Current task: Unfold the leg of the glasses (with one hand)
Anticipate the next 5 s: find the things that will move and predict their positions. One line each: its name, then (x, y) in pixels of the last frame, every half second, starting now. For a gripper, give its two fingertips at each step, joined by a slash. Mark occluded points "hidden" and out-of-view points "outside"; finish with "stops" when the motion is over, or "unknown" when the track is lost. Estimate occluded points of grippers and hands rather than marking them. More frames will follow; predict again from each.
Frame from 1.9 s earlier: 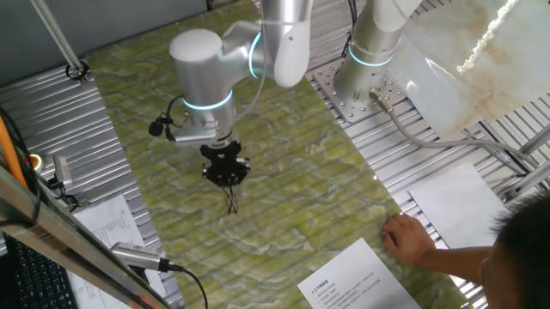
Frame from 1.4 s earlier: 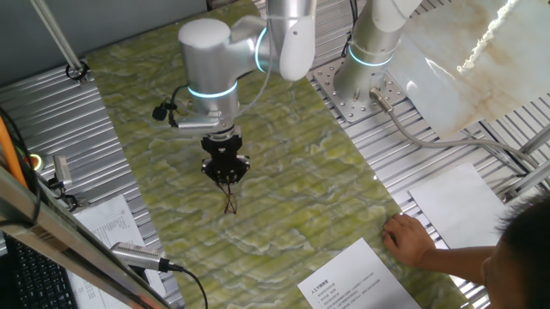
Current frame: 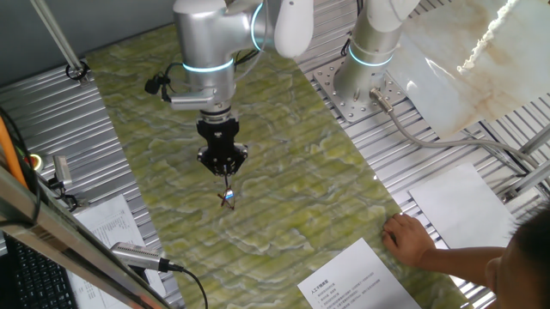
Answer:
gripper: (229, 184)/(229, 184) (228, 186)/(228, 186) (228, 185)/(228, 185) (230, 185)/(225, 185) (227, 186)/(220, 186) (221, 187)/(214, 189) (222, 187)/(215, 188) (229, 185)/(222, 187) (232, 190)/(224, 192) (224, 190)/(224, 190) (220, 186)/(219, 186)

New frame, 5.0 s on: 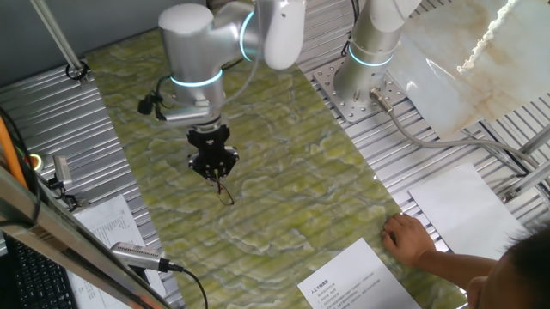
brown-framed glasses: (219, 185) (217, 185) (214, 186) (211, 187) (210, 188) (209, 189) (208, 190) (208, 190) (208, 190) (204, 187) (202, 188)
gripper: (220, 186)/(219, 186) (216, 182)/(215, 182) (214, 180)/(213, 180) (213, 180)/(212, 180) (213, 178)/(212, 178) (211, 180)/(210, 180) (210, 180)/(209, 180) (210, 179)/(209, 179) (209, 180)/(209, 180) stops

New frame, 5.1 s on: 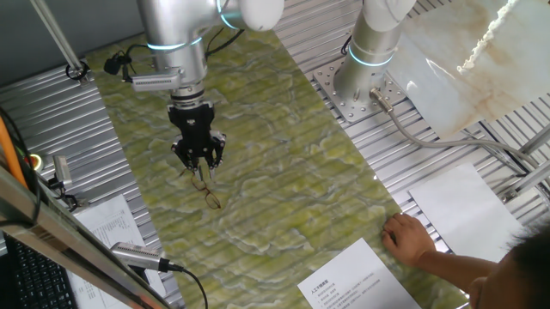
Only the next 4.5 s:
gripper: (213, 179)/(205, 180) (212, 173)/(210, 173) (210, 172)/(210, 172) (204, 160)/(204, 160) (203, 152)/(203, 152) stops

